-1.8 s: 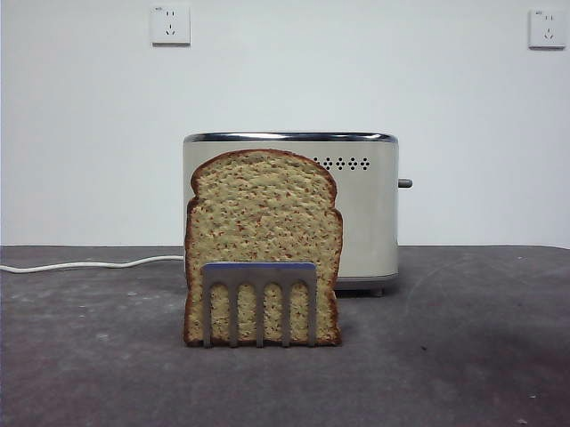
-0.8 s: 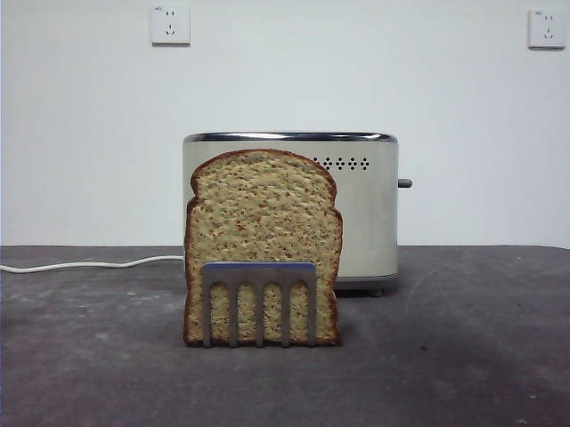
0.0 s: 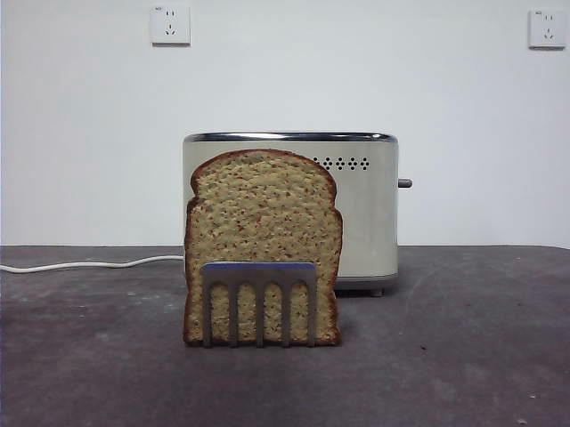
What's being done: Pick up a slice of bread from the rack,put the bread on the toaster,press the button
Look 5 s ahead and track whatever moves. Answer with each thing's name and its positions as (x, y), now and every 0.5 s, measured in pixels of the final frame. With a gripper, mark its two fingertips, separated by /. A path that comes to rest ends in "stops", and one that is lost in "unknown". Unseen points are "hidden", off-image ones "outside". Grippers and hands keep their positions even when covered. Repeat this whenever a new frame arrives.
slice of bread: (263, 249) (263, 249) (263, 249) (263, 249) (263, 249) (264, 246) (285, 133) (279, 14) (277, 67) (282, 102) (279, 149)
left gripper: outside outside outside (253, 101)/(259, 83) (259, 143)/(262, 132) (265, 171)/(267, 166) (277, 61)/(280, 57) outside (269, 14)/(271, 10) (278, 61)/(281, 58) (282, 112)/(284, 109)

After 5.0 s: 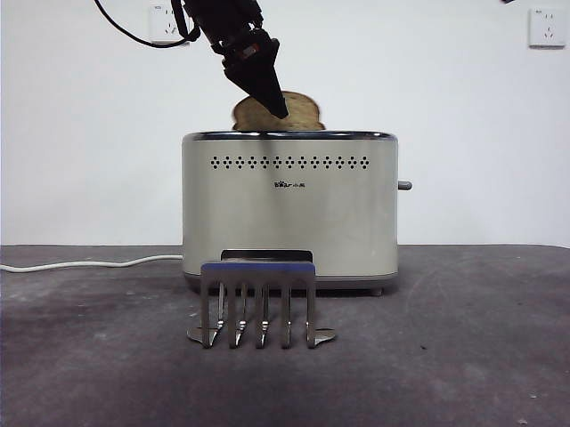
slice of bread: (279, 149) (281, 149) (281, 149) (281, 149) (281, 173) (281, 180) (281, 185) (281, 177) (281, 148) stops
grey toaster lever: (405, 186) (405, 186) (405, 186) (405, 186) (405, 207) (405, 217) (405, 225) (405, 216) (405, 183) stops
left gripper: (282, 117)/(285, 113) (276, 10)/(259, 11) outside outside outside outside outside outside outside outside outside
right gripper: outside (432, 52)/(433, 50) (413, 134)/(415, 131) (398, 167)/(398, 163) (397, 199)/(398, 196) (397, 209)/(399, 206) (397, 216)/(399, 213) (405, 184)/(407, 181) (436, 63)/(437, 61) outside outside

